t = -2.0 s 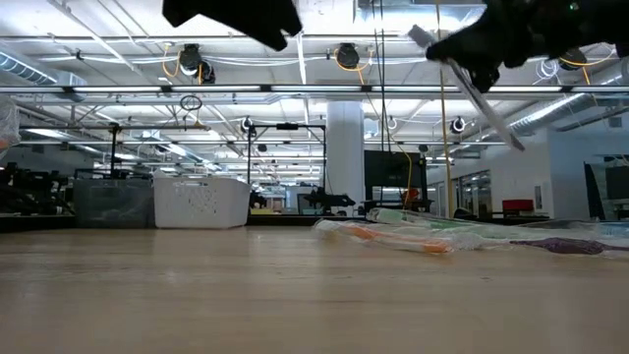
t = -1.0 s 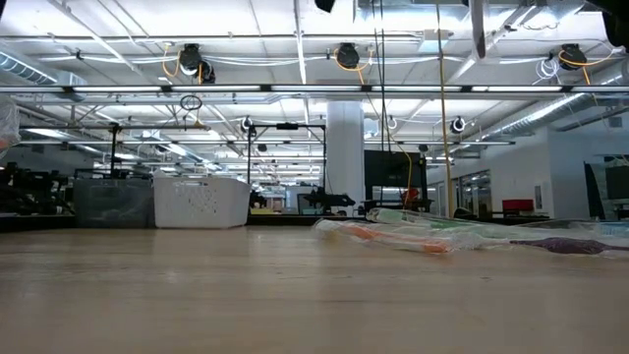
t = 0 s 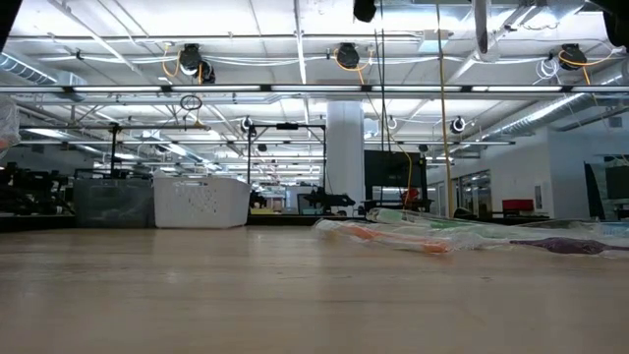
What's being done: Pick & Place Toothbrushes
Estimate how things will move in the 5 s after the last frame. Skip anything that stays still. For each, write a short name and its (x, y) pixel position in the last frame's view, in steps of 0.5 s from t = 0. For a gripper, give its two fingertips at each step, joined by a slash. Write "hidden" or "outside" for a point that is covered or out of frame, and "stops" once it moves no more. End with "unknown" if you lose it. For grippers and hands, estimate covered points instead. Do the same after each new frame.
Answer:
wrapped dark toothbrush: (480, 3) (487, 2) (402, 5) (316, 9) (254, 28) (206, 58) (159, 87) (135, 113) (128, 137) (121, 157) (118, 174)
robot's left gripper: outside outside outside outside (230, 32)/(230, 32) (200, 65)/(200, 65) (161, 93)/(161, 93) (123, 128)/(123, 128) (127, 137)/(127, 137) (122, 161)/(123, 161) (119, 162)/(126, 165)

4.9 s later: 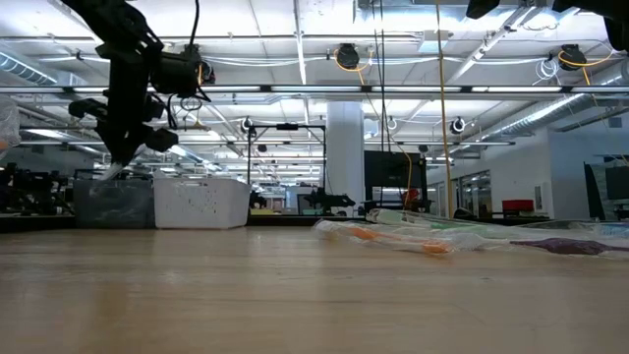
wrapped dark toothbrush: (117, 165) (120, 209) (124, 209) stops
wrapped green toothbrush: (438, 223) (438, 223) (438, 223) (438, 223) (438, 223) (440, 223) (442, 222) (426, 180) (403, 99) (396, 51) (398, 45)
robot's left gripper: (120, 162)/(125, 164) (116, 162)/(130, 168) (131, 151)/(145, 154) (183, 124)/(195, 119) (215, 111)/(225, 104) (230, 120)/(240, 113) (229, 121)/(239, 114) (229, 121)/(239, 114) (263, 80)/(272, 68) (336, 37)/(345, 20) (357, 29)/(366, 11)
robot's right gripper: outside outside outside (451, 49)/(444, 60) (466, 164)/(465, 167) (471, 219)/(468, 219) (474, 234)/(470, 234) (449, 194)/(449, 195) (393, 98)/(393, 101) (392, 46)/(391, 49) (392, 45)/(391, 48)

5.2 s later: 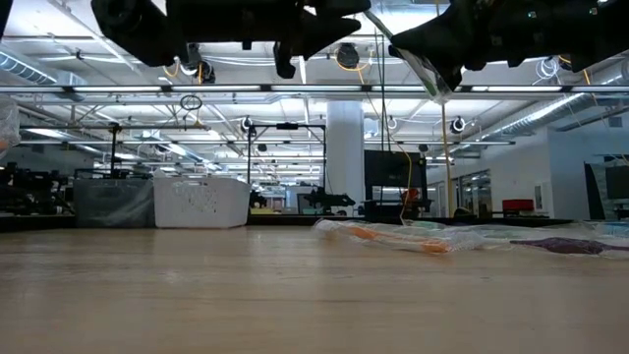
wrapped green toothbrush: (398, 45) (397, 46) (391, 50) (347, 57) (286, 90) (248, 114) (229, 134) (215, 163) (200, 192) hidden hidden
robot's left gripper: (360, 22)/(369, 3) (377, 17)/(381, 10) (379, 15)/(379, 14) (355, 18)/(355, 18) (289, 69)/(289, 69) (259, 104)/(260, 104) (218, 113)/(218, 113) (203, 136)/(205, 136) (193, 155)/(200, 156) (188, 158)/(206, 160) (207, 159)/(223, 160)
robot's right gripper: (392, 44)/(391, 48) (392, 45)/(391, 48) (393, 41)/(390, 54) (394, 44)/(390, 58) (394, 44)/(390, 58) (394, 44)/(390, 58) (394, 45)/(390, 58) (394, 45)/(390, 58) (394, 45)/(390, 58) (394, 45)/(390, 58) (416, 122)/(413, 130)

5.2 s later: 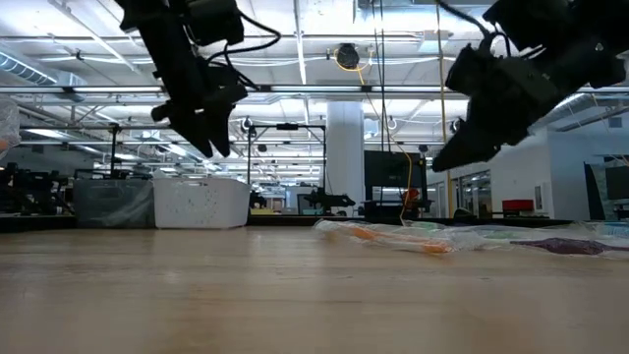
wrapped light green toothbrush: (494, 232) (494, 232) (494, 232) (504, 233) (513, 233) (466, 209) (413, 126) (409, 29) (414, 16) (417, 11) (421, 15)
robot's left gripper: (213, 156)/(228, 156) (228, 142)/(244, 138) (235, 135)/(250, 129) (236, 134)/(252, 128) (239, 133)/(254, 127) (239, 132)/(255, 126) (264, 108)/(279, 96) (319, 34)/(331, 8) (378, 22)/outside (415, 15)/outside (429, 17)/(430, 15)
robot's right gripper: (434, 159)/(432, 166) (466, 210)/(466, 214) (474, 224)/(475, 229) (474, 236)/(474, 242) (478, 246)/(477, 248) (448, 205)/(448, 205) (394, 111)/(394, 111) (397, 9)/(397, 9) outside stops

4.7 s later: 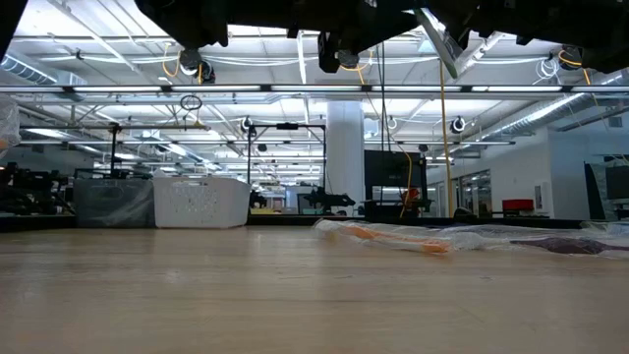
wrapped light green toothbrush: (418, 11) (422, 19) (413, 29) (371, 45) (310, 75) (249, 105) (207, 131) (197, 147) (193, 152) hidden hidden
robot's left gripper: (421, 16)/outside (429, 17)/(430, 16) (430, 28)/(431, 27) (350, 35)/(350, 34) (253, 70)/(253, 70) (221, 114)/(222, 114) (209, 136)/(210, 136) (200, 147)/(201, 148) (194, 152)/(199, 153) (191, 154)/(198, 154) (190, 155)/(204, 156)
robot's right gripper: outside outside outside outside/(399, 3) outside/(399, 2) outside/(399, 2) outside/(399, 2) outside/(399, 2) outside/(399, 2) outside/(399, 3) outside/(398, 11)

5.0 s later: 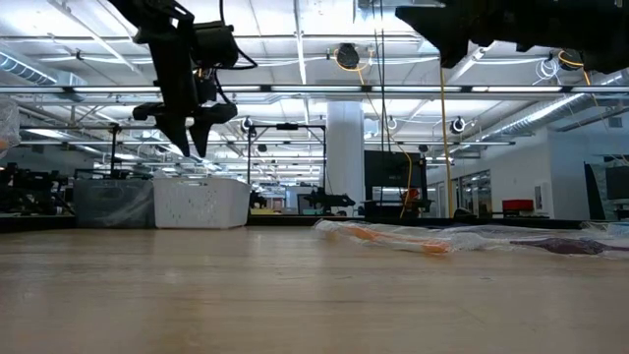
wrapped blue toothbrush: (624, 230) (624, 230) (624, 230) (624, 230) (614, 231) (604, 233) stops
robot's left gripper: (190, 155)/(204, 156) (208, 148)/(221, 147) (219, 140)/(231, 138) (220, 138)/(232, 135) stops
robot's right gripper: outside/(398, 11) (424, 110)/(417, 129) outside outside outside outside outside outside outside outside (617, 230)/(621, 239)

